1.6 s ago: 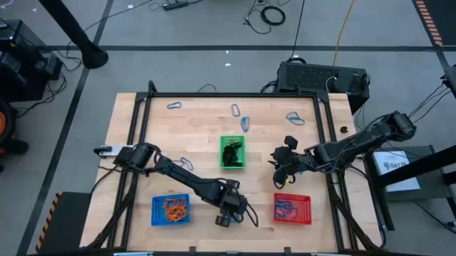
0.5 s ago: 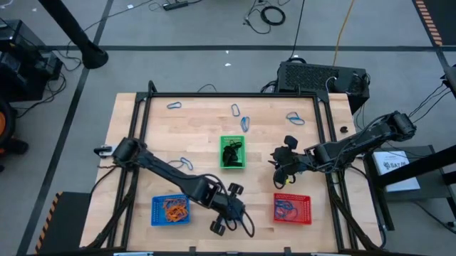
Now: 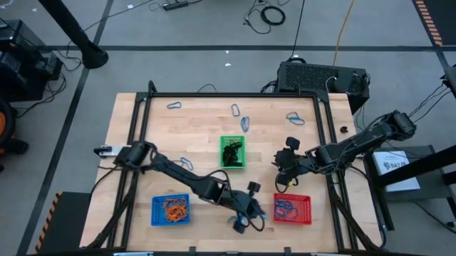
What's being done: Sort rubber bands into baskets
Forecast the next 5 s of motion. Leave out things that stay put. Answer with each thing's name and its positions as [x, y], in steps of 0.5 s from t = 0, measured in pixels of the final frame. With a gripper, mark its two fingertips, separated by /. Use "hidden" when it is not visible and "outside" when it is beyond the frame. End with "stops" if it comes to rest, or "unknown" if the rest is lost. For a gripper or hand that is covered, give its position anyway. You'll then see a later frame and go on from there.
blue rubber band: [262, 215] [277, 209] [288, 206] [292, 208] [294, 212] [292, 212] [290, 211] stops
robot's left gripper: [264, 214]/[264, 214] [283, 198]/[283, 198] [287, 204]/[287, 204] [295, 212]/[295, 212] [297, 212]/[297, 213] [297, 203]/[296, 210] [292, 202]/[290, 210] [260, 191]/[258, 198] [244, 125]/[245, 132] [240, 111]/[244, 115] [238, 107]/[241, 111]
robot's right gripper: [272, 162]/[274, 156] [277, 152]/[279, 147] [277, 152]/[279, 147] [277, 152]/[279, 146] [277, 152]/[280, 147] [277, 152]/[280, 147] [277, 152]/[280, 147] [277, 152]/[280, 147] [278, 152]/[281, 146] [283, 148]/[286, 142] [282, 147]/[285, 142]

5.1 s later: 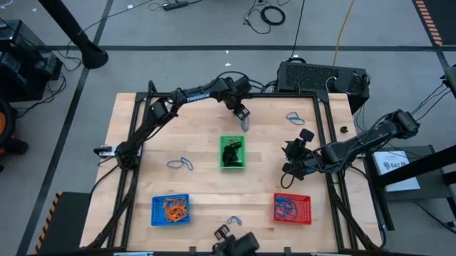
robot's left gripper: [236, 106]/[239, 110] [233, 109]/[236, 112] [237, 112]/[237, 112] [239, 112]/[239, 112] [230, 119]/[231, 121] [242, 115]/[247, 122] [240, 115]/[244, 124] [218, 109]/[222, 118] [212, 106]/[217, 115] [208, 118]/[212, 127] [209, 118]/[212, 127]
robot's right gripper: [282, 147]/[285, 142] [282, 147]/[284, 142] [279, 148]/[282, 142] [279, 148]/[281, 142] [279, 150]/[281, 144] [279, 150]/[281, 145] [276, 151]/[278, 145] [265, 133]/[268, 129] [248, 119]/[252, 115] [239, 119]/[243, 116] [242, 117]/[246, 114]

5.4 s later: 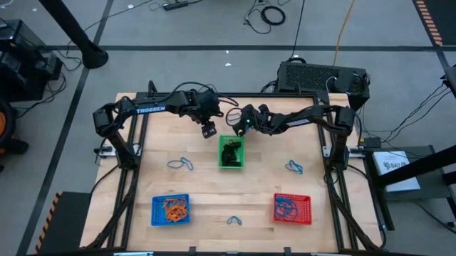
robot's left gripper: [209, 118]/[213, 126] [210, 118]/[213, 127] [210, 119]/[214, 128] [211, 120]/[214, 128] [211, 121]/[215, 130] [212, 121]/[215, 130] [215, 125]/[218, 134] [236, 135]/[236, 142] [240, 123]/[242, 131] [249, 114]/[252, 122] [247, 111]/[251, 118]
robot's right gripper: [241, 118]/[245, 115] [245, 117]/[250, 115] [244, 121]/[248, 119] [244, 119]/[248, 117] [247, 121]/[251, 119] [252, 120]/[253, 120] [252, 111]/[252, 111] [250, 121]/[250, 121] [249, 120]/[249, 120] [252, 112]/[252, 112] [252, 112]/[252, 112]

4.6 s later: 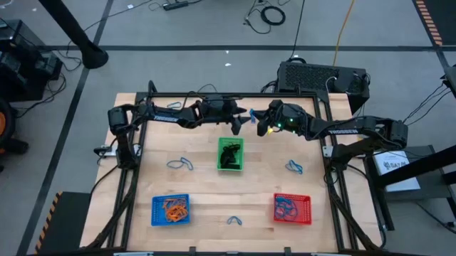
blue rubber band: [252, 116] [252, 115] [252, 114] [252, 117] [252, 117] [252, 116] [252, 116] [252, 116] [250, 111] [240, 106] [232, 111]
blue rubber band: [252, 117] [252, 116] [252, 115] [252, 117] [252, 117] [252, 116] [252, 116] [252, 116] [250, 112] [241, 107] [233, 113]
robot's left gripper: [247, 111]/[251, 119] [247, 111]/[250, 118] [249, 113]/[249, 113] [249, 113]/[249, 113] [248, 112]/[251, 118] [251, 114]/[254, 122] [251, 113]/[254, 122] [250, 113]/[252, 118] [251, 108]/[252, 108] [232, 96]/[232, 96] [222, 106]/[222, 106]
robot's right gripper: [252, 112]/[252, 112] [252, 112]/[252, 112] [252, 111]/[252, 111] [254, 112]/[254, 112] [253, 112]/[253, 112] [253, 111]/[253, 111] [253, 111]/[253, 111] [252, 112]/[252, 112] [255, 115]/[255, 115] [246, 106]/[246, 106] [238, 111]/[238, 111]

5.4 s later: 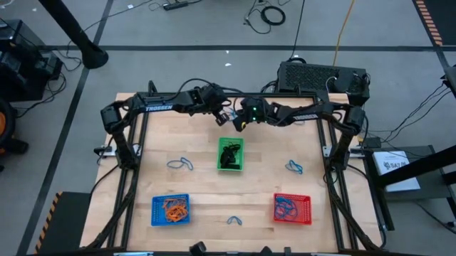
blue rubber band: [231, 112] hidden [264, 139] [278, 179] [284, 196] [286, 202] stops
blue rubber band: [232, 114] hidden [215, 115] stops
robot's left gripper: [222, 105]/[222, 105] [223, 106]/[223, 106] [255, 132]/[255, 132] [277, 184]/[277, 184] [287, 209]/[287, 210] [284, 207]/[284, 213] [281, 206]/[280, 212] [228, 175]/[227, 181] [192, 155]/[192, 160] [184, 156]/[184, 161] [185, 160]/[185, 162]
robot's right gripper: [236, 112]/[237, 111] [245, 114]/[250, 109] [268, 130]/[272, 124] [277, 145]/[278, 137] [278, 147]/[278, 139] [277, 148]/[277, 140] [275, 149]/[275, 141] [273, 150]/[273, 143] stops

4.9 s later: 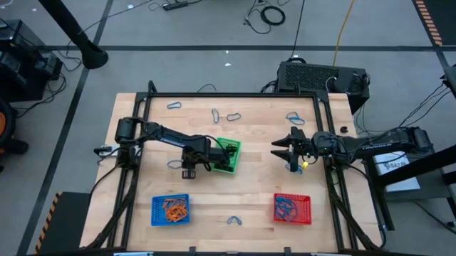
blue rubber band: hidden hidden [247, 188] [266, 195] [281, 204] stops
robot's left gripper: [186, 159]/[185, 163] [194, 158]/[194, 158] [223, 166]/[223, 167] [270, 201]/[270, 201] [289, 200]/[288, 200] [286, 199]/[286, 203] [282, 201]/[280, 207] [256, 195]/[254, 201] [214, 176]/[212, 182] [218, 171]/[216, 177] [231, 164]/[229, 170]

